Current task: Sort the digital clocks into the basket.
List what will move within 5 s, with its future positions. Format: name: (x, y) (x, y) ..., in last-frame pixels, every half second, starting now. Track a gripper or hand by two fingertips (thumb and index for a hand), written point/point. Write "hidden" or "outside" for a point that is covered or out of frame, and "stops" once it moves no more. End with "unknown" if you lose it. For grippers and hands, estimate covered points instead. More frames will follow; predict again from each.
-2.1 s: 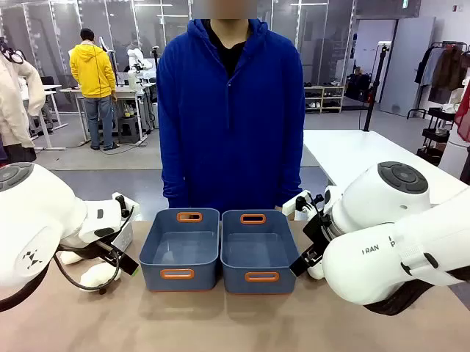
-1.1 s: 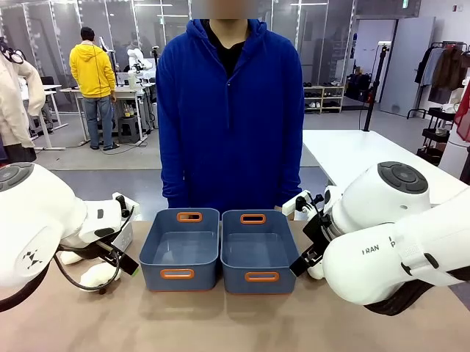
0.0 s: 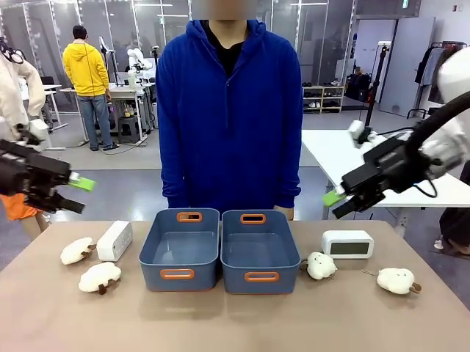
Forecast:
white plush toy: (77, 251) (77, 251) (77, 251) (77, 251) (77, 251) (76, 249) (94, 236) (176, 212) (193, 253) stops
hand on the left: outside outside (187, 221)/(181, 229) (169, 205)/(163, 213) (125, 206)/(113, 214) (90, 238)/(71, 247) (101, 226)/(87, 238) (180, 204)/(167, 220) (202, 248)/(187, 253) (209, 193)/(205, 199) outside
hand on the right: (278, 219)/(284, 227) (278, 219)/(284, 227) (278, 219)/(284, 226) (276, 219)/(282, 226) (273, 217)/(280, 225) (271, 216)/(278, 224) (272, 216)/(279, 224) (277, 216)/(283, 223) (278, 212)/(283, 221) (270, 210)/(275, 218) (270, 211)/(275, 219)
robot's left gripper: (89, 188)/(82, 208) outside outside outside stops
robot's right gripper: (336, 215)/(327, 201) (440, 204)/(446, 175) outside outside outside outside outside outside outside (397, 202)/(390, 213) (368, 209)/(373, 232)

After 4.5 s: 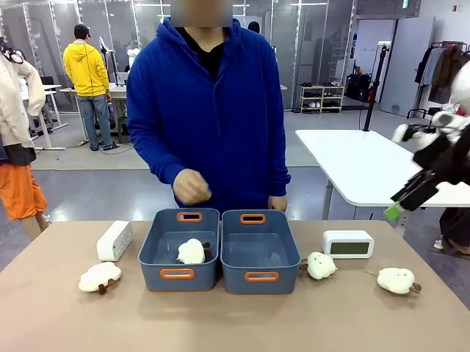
white digital clock: (347, 244) (347, 244) (347, 244) (347, 244) (347, 244) (347, 244) (339, 235) (328, 224) (360, 210) (430, 198) (443, 212)
white plush toy: (320, 266) (320, 266) (320, 266) (320, 266) (320, 266) (320, 266) (320, 266) (320, 266) (319, 266) (312, 257) (269, 224)
hand on the left: (209, 193)/(205, 199) outside outside (194, 219)/(189, 227) (198, 216)/(192, 224) (205, 216)/(199, 224) (205, 215)/(199, 223) (203, 215)/(197, 223) (199, 214)/(194, 222) (196, 212)/(190, 221) (193, 212)/(187, 220)
hand on the right: (270, 210)/(275, 218) (270, 211)/(275, 219) (269, 212)/(275, 220) (274, 214)/(280, 222) (280, 215)/(286, 223) (285, 216)/(291, 222) (280, 209)/(287, 218) (273, 200)/(282, 214) (282, 227)/(293, 240) (299, 249)/(313, 264) (260, 214)/(272, 235)
robot's right gripper: (397, 202)/(390, 213) (368, 209)/(373, 232) (371, 207)/(377, 230) (352, 219)/(357, 240) (347, 230)/(352, 250) (345, 245)/(346, 251) (343, 246)/(344, 248) (329, 222)/(334, 232) (309, 213)/(313, 225) (432, 191)/(442, 207) (440, 209)/(449, 226)

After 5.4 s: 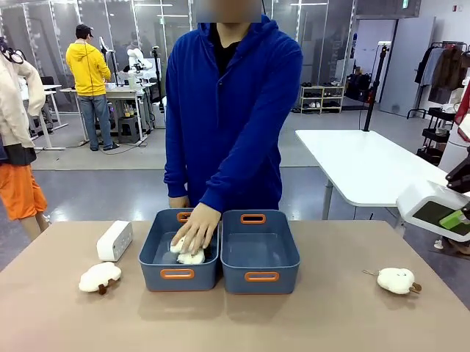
white digital clock: (437, 210) (376, 223) (316, 235) (267, 248) (266, 263) (264, 269) stops
white plush toy: (183, 243) (180, 241) (177, 238) stops
hand on the left: (188, 210)/(183, 219) outside outside outside (195, 217)/(188, 225) (200, 214)/(193, 222) (207, 215)/(201, 223) (211, 213)/(205, 221) (194, 202)/(188, 207) (136, 230)/(123, 242) (111, 272)/(93, 278)
hand on the right: (180, 232)/(173, 245) outside outside outside outside outside (292, 217)/(297, 224) (292, 220)/(298, 227) (290, 222)/(296, 229) outside (256, 217)/(261, 224)
robot's right gripper: (432, 207)/(441, 224) (333, 205)/(336, 221) (263, 238)/(262, 252) (267, 230)/(267, 253) (276, 225)/(276, 251) (270, 226)/(270, 252) (266, 218)/(263, 243) (334, 177)/(320, 184) (443, 226)/(434, 206) outside outside

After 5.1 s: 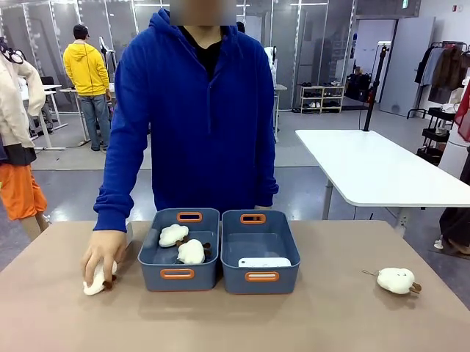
white digital clock: (115, 241) (115, 241) (115, 241) (115, 241) (116, 241) (117, 242) (129, 224) (158, 178) (211, 200) (242, 219) (267, 238)
white plush toy: (193, 253) (193, 253) (193, 253) (193, 253) (193, 253) (193, 253) (196, 252) (203, 250) stops
white plush toy: (174, 235) (174, 235) (174, 235) (174, 235) (174, 235) (174, 235) (180, 234) (195, 231) stops
white plush toy: (99, 278) (173, 235) (166, 250) (162, 260) (163, 260) (163, 261) (168, 260) (177, 256) stops
white plush toy: (397, 281) (397, 281) (397, 281) (397, 281) (397, 281) (397, 281) (397, 281) (397, 281) (397, 281) (385, 270) (369, 256)
blue basket with orange handles: (180, 250) (180, 250) (180, 250) (180, 250) (180, 250) (180, 250) (183, 249) (189, 247) stops
hand on the left: (109, 280)/(89, 285) (183, 230)/(168, 240) (210, 204)/(202, 212) (226, 188)/(222, 195) outside outside outside outside outside outside outside
hand on the right: (256, 217)/(261, 224) (263, 219)/(269, 226) (279, 216)/(283, 223) (288, 215)/(291, 221) (287, 215)/(291, 221) (287, 215)/(291, 222) (291, 214)/(295, 221) (302, 212)/(305, 219) (354, 235)/(371, 244) (362, 246)/(381, 256) (358, 255)/(378, 265)
robot's left gripper: outside outside outside (97, 220)/(77, 218) (117, 223)/(96, 220) (129, 246)/(116, 243) (128, 240)/(119, 239) (164, 182)/(154, 188) (223, 197)/(214, 200) (252, 207)/(239, 211) (262, 196)/(245, 207)

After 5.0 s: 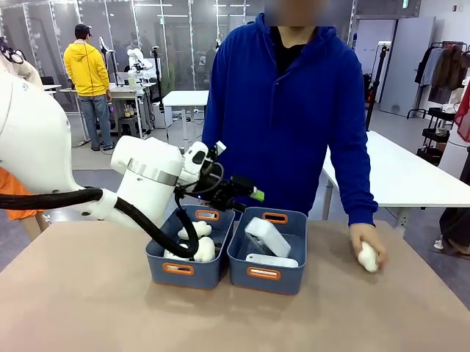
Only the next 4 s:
white plush toy: (369, 256) (299, 228) (230, 199) (199, 225) (189, 240) stops
hand on the left: outside outside (198, 208)/(194, 216) (188, 208)/(183, 216) outside outside outside outside (206, 209)/(201, 218)
hand on the right: (358, 255)/(378, 265) (289, 225)/(304, 237) (219, 195)/(230, 209) (187, 218)/(187, 235) (209, 219)/(207, 232) (262, 197)/(263, 203) outside outside outside
robot's left gripper: (262, 196)/(245, 207) (198, 194)/(185, 207) (50, 215)/(43, 219) outside outside outside stops

